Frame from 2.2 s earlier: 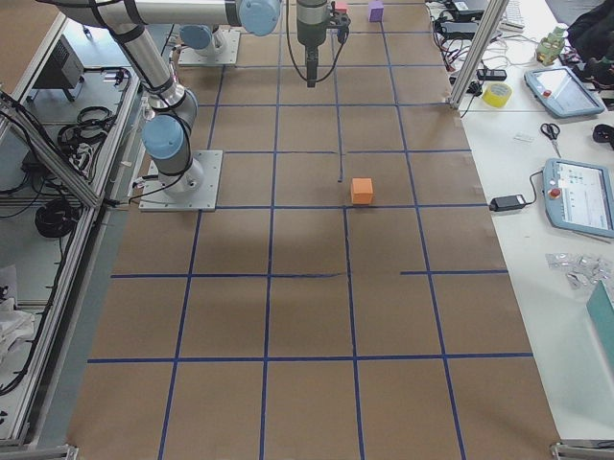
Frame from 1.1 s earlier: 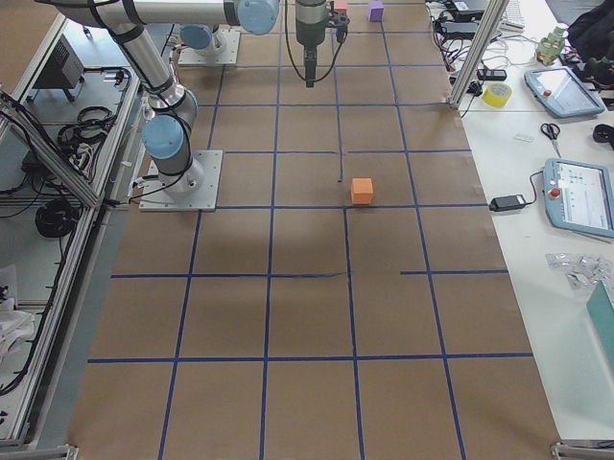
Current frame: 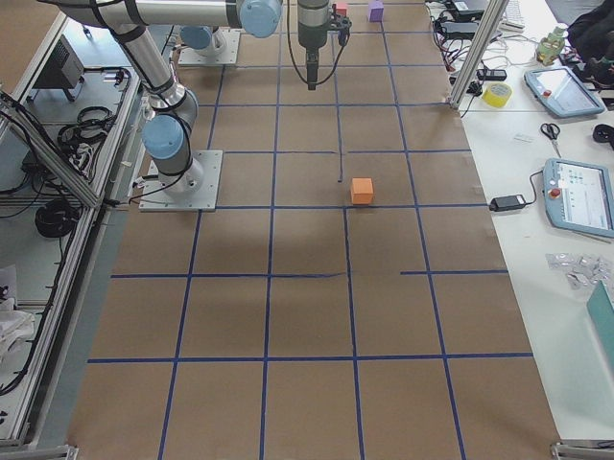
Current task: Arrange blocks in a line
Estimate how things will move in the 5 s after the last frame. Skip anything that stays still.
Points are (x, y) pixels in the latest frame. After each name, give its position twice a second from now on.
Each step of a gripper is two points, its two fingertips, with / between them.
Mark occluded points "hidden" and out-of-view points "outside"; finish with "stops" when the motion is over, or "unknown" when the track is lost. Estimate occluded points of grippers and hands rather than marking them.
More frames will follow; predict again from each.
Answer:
orange block: (362, 191) (362, 191) (362, 191) (362, 191) (362, 191) (362, 191) (363, 190) (365, 190) (364, 169) (361, 134) (359, 99)
robot's right gripper: (313, 71)/(312, 91) (322, 90)/(319, 111) (341, 123)/(338, 143) (355, 157)/(354, 176) (358, 179)/(358, 199) (362, 177)/(362, 199) (360, 181)/(360, 202) (359, 186)/(359, 202) (365, 161)/(364, 174) (363, 115)/(359, 126) (358, 90)/(354, 100)

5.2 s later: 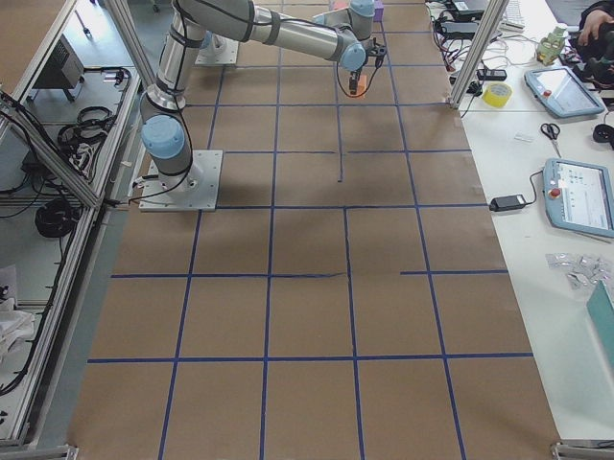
robot's left gripper: outside outside outside outside outside outside outside (348, 34)/(349, 45) (355, 67)/(356, 79) (354, 85)/(355, 97) (359, 87)/(360, 94)
robot's right gripper: (356, 86)/(353, 95) (353, 87)/(354, 97) (351, 91)/(353, 100) (351, 93)/(352, 102) (352, 86)/(353, 101) (363, 75)/(362, 91) (369, 68)/(366, 86) (361, 75)/(359, 92) (351, 76)/(353, 93) (348, 80)/(349, 98) (349, 80)/(350, 98)

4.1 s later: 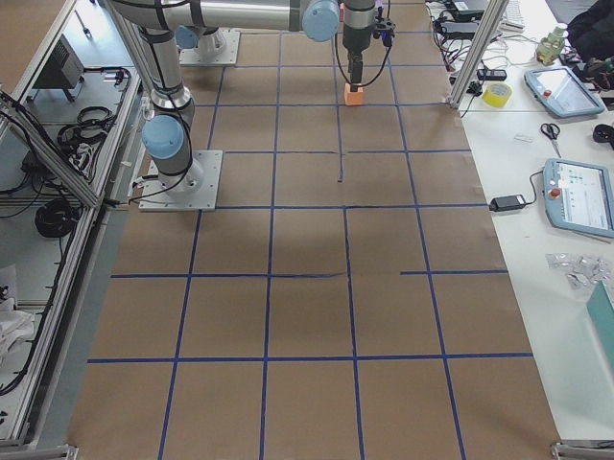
orange block: (354, 93) (358, 84) (361, 76) hidden hidden hidden hidden hidden hidden hidden hidden
robot's left gripper: (355, 73)/(357, 85) (354, 87)/(355, 99) (361, 82)/(363, 89) (361, 33)/(363, 40) (358, 0)/(360, 6) outside/(357, 4) (359, 1)/(359, 7) (358, 7)/(359, 12) stops
robot's right gripper: (349, 77)/(351, 95) (348, 80)/(349, 98) (349, 80)/(350, 98) (350, 81)/(351, 99) (352, 81)/(353, 99) (353, 81)/(354, 99) (354, 81)/(354, 99) (354, 81)/(354, 99) (354, 81)/(354, 99) (350, 75)/(350, 94) (340, 64)/(340, 85)

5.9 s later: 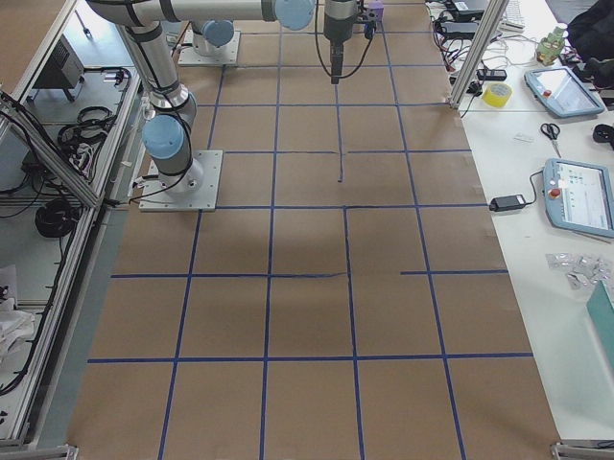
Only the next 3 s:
robot's left gripper: (358, 11)/(358, 16) (358, 12)/(357, 17) (359, 7)/(358, 16) outside/(353, 0) outside outside outside

